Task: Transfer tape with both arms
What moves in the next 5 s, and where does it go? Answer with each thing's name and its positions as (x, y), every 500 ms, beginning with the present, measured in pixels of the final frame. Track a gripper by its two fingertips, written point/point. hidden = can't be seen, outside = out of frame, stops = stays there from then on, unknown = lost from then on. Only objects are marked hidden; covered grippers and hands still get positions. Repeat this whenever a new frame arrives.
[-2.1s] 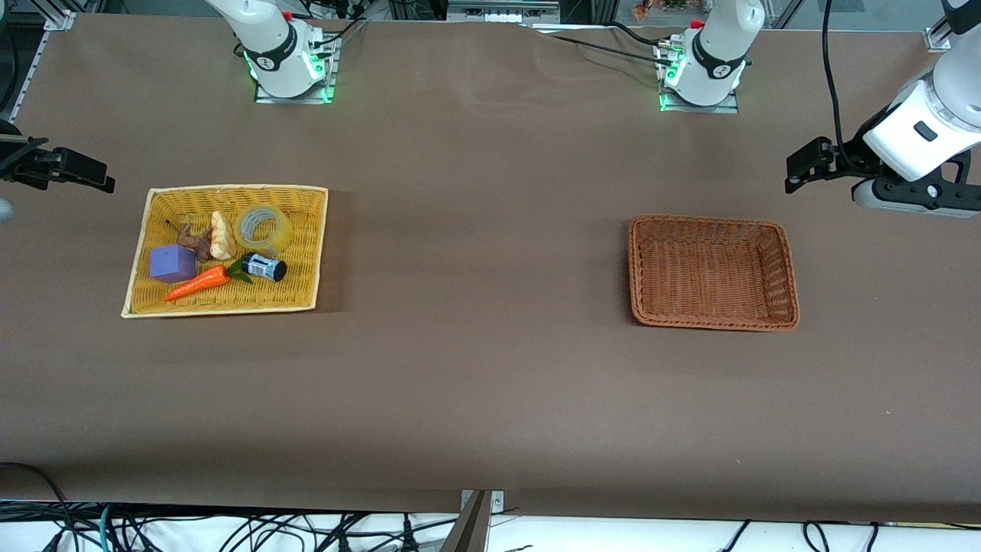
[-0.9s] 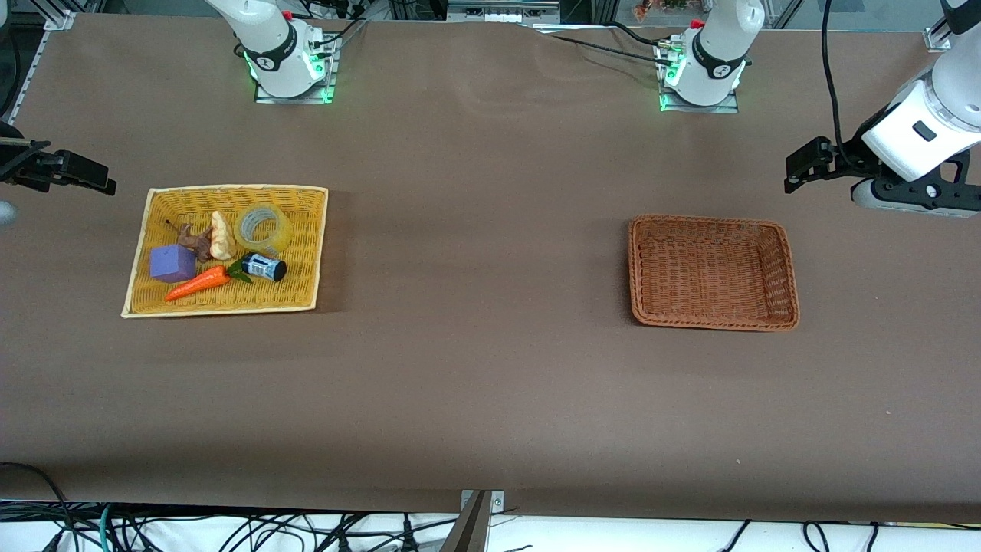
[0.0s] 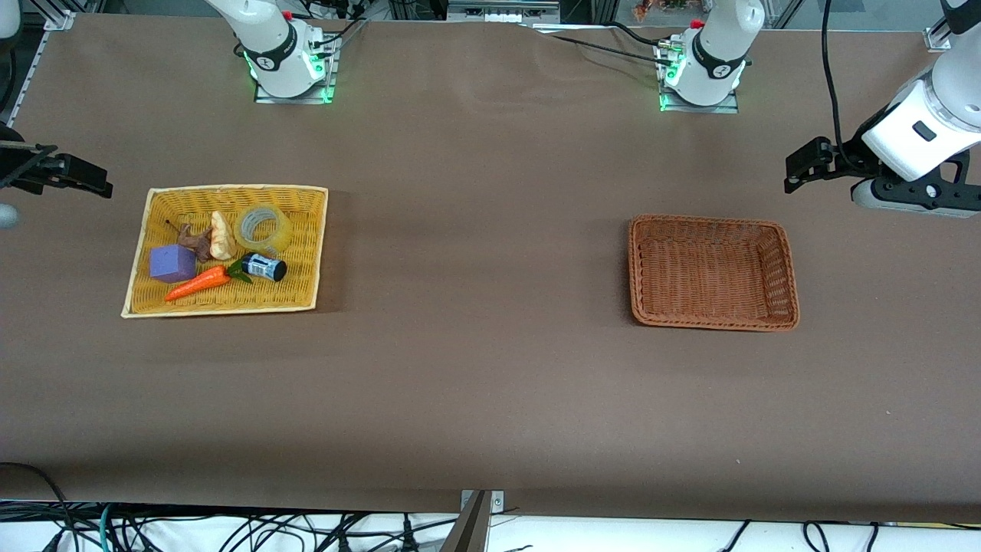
yellow tape roll: (262, 228) (262, 228) (262, 228) (262, 228) (262, 228) (262, 228) (262, 228) (251, 217) (302, 212) (395, 217) (455, 224)
robot's right gripper: (45, 188)/(108, 191) (88, 218)/(148, 218) (186, 239)/(231, 246) (247, 224)/(287, 232) (262, 224)/(300, 231) (274, 229)/(307, 235) (287, 231)/(295, 233) (265, 221)/(275, 222) (313, 212)/(323, 214) (410, 217)/(420, 220) (466, 224)/(475, 226)

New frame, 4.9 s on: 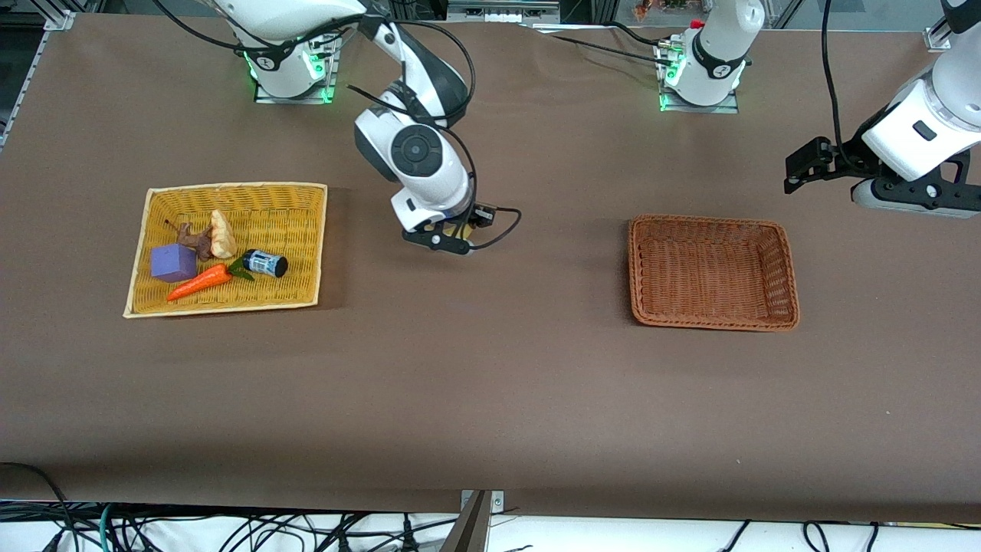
robot's left gripper: (788, 187)/(849, 194) (788, 187)/(849, 194) (788, 187)/(849, 194) (788, 187)/(849, 194) (781, 191)/(842, 199) (780, 192)/(840, 200) (774, 191)/(835, 199) (758, 200)/(815, 210) (612, 229)/(662, 237) (502, 227)/(545, 238) (473, 226)/(510, 236)
robot's right gripper: (463, 222)/(473, 225) (480, 227)/(489, 229) (482, 232)/(498, 235) (460, 241)/(499, 248) (399, 275)/(446, 274) (300, 304)/(352, 300) (221, 300)/(280, 301) (99, 269)/(157, 276) (15, 205)/(78, 213) (39, 197)/(98, 204) (40, 188)/(103, 193)

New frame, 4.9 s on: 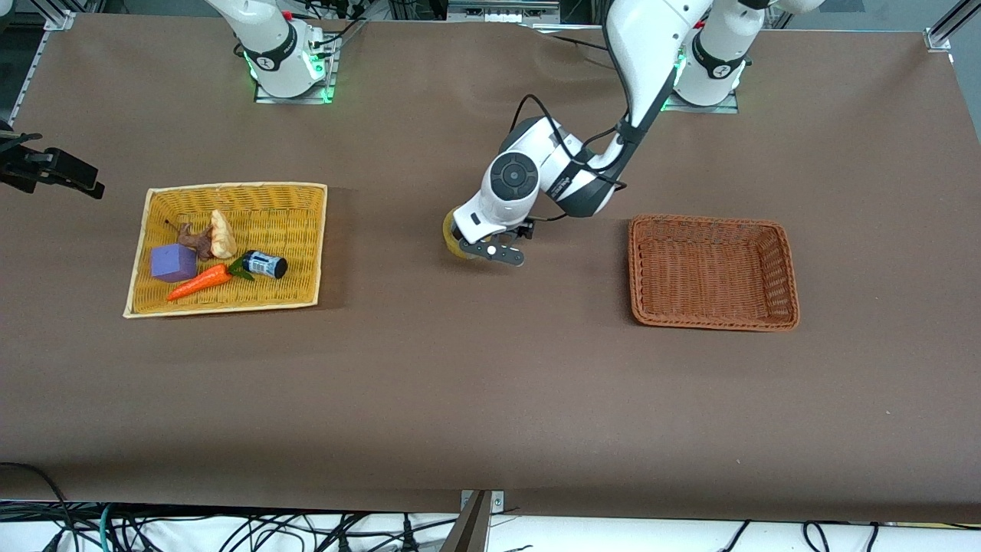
yellow tape roll: (469, 230) (469, 230) (472, 233) (498, 236) (542, 254) (630, 277) (692, 270) stops
robot's left gripper: (476, 223)/(514, 233) (477, 234)/(505, 241) (487, 236)/(496, 238) (511, 237)/(520, 239) (559, 256)/(570, 257) (654, 279)/(665, 281) (712, 271)/(723, 272) (710, 276)/(723, 279) (718, 272)/(766, 283) (749, 230)/(812, 232) (754, 181)/(819, 185)
robot's right gripper: (36, 187)/(99, 193) (47, 197)/(108, 201) (47, 203)/(108, 207) stops

